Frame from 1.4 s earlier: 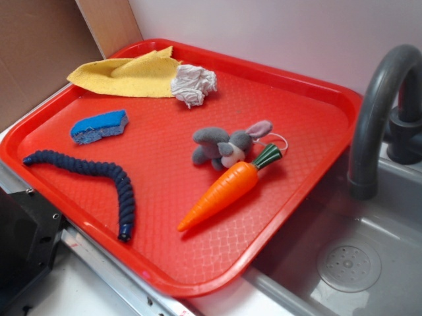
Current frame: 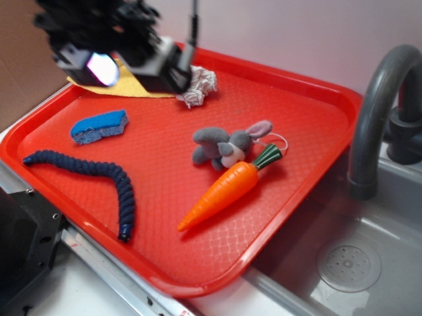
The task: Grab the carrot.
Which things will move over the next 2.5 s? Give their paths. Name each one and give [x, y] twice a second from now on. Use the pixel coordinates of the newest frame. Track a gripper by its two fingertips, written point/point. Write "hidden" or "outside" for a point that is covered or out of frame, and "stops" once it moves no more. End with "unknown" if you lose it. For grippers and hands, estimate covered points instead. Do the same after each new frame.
orange toy carrot: [228, 188] [228, 188] [228, 188] [226, 187] [217, 182] [169, 120]
robot's right gripper: [110, 95]/[164, 99] [175, 162]/[228, 181] [202, 188]/[247, 212] [211, 194]/[242, 211] [199, 182]/[232, 198] [144, 106]/[170, 111]

